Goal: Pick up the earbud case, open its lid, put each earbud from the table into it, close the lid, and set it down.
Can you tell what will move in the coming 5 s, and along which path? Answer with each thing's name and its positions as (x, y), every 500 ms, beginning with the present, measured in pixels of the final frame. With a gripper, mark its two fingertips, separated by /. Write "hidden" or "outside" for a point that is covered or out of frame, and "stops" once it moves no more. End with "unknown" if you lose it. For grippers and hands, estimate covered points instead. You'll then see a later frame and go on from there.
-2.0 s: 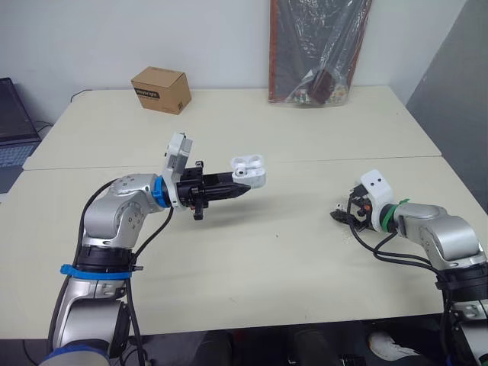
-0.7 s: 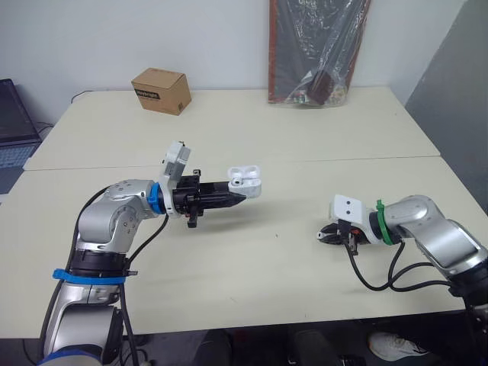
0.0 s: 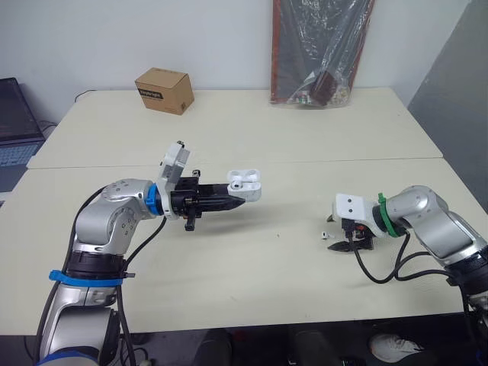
white earbud case: (245, 186) (248, 188) (250, 186) (250, 186) (251, 185) (251, 185) (251, 184) (252, 181) (252, 178) (255, 173) (259, 166)
white earbud: (327, 236) (326, 235) (325, 235) (324, 234) hidden hidden hidden hidden (283, 157) (274, 154) (263, 150)
white earbud: (236, 185) (240, 187) (242, 186) (243, 186) (243, 185) (243, 185) (243, 184) (244, 181) (245, 179) (248, 173) (253, 166)
left gripper: (246, 201)/(244, 188) (249, 202)/(247, 190) (251, 201)/(249, 188) (252, 201)/(249, 188) (253, 200)/(250, 188) (253, 200)/(250, 188) (253, 199)/(250, 187) (254, 196)/(251, 184) (254, 193)/(251, 181) (258, 187)/(255, 176) (262, 180)/(259, 169)
right gripper: (327, 248)/(326, 220) (326, 249)/(326, 224) (322, 243)/(326, 223) (319, 243)/(324, 224) (317, 240)/(321, 225) (315, 238)/(319, 227) (313, 230)/(316, 224) (297, 201)/(302, 195) (282, 171)/(288, 165) (268, 156)/(275, 150) (256, 152)/(264, 146)

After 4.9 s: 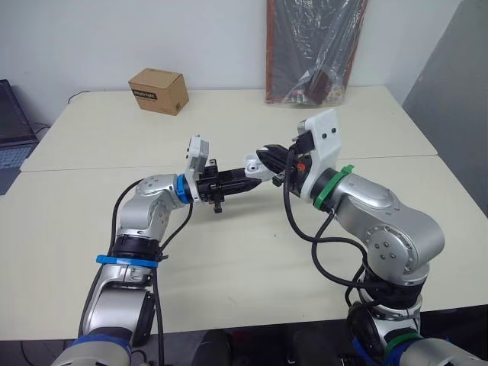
white earbud case: (259, 167) (260, 164) (260, 161) (261, 158) (262, 156) (261, 159) (260, 167) (258, 174) (257, 180) (256, 181) (254, 190)
white earbud: (263, 150) (264, 150) (265, 151) (266, 151) (268, 154) (267, 158) (266, 165) (264, 173) hidden hidden hidden
white earbud: (252, 167) (253, 164) (253, 162) (254, 159) (255, 157) (254, 160) (252, 167) (250, 174) hidden hidden hidden
left gripper: (262, 181)/(258, 170) (263, 178)/(259, 167) (264, 175)/(260, 165) (265, 173)/(261, 162) (266, 171)/(262, 160) (264, 175)/(261, 163) (262, 182)/(259, 170) (259, 189)/(257, 177) (258, 192)/(256, 180) (257, 192)/(255, 181) (255, 197)/(253, 189)
right gripper: (256, 152)/(264, 146) (257, 152)/(265, 146) (258, 152)/(265, 146) (258, 152)/(266, 145) (257, 154)/(274, 139) (249, 164)/(276, 141) (256, 166)/(272, 149) (262, 168)/(268, 157) (259, 166)/(261, 160) (259, 165)/(261, 161) (275, 175)/(278, 172)

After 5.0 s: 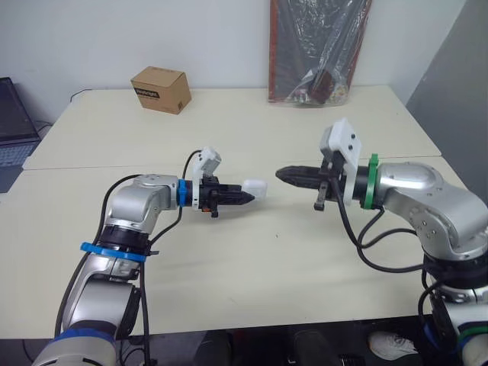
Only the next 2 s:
white earbud case: (254, 190) (255, 202) stops
left gripper: (255, 197)/(253, 189) (258, 207)/(255, 203) (258, 209)/(254, 201) (237, 218)/(225, 207) (216, 227)/(196, 213)
right gripper: (275, 175)/(278, 172) (281, 194)/(284, 191) (286, 200)/(288, 196) (285, 216)/(287, 213) (284, 233)/(286, 230)

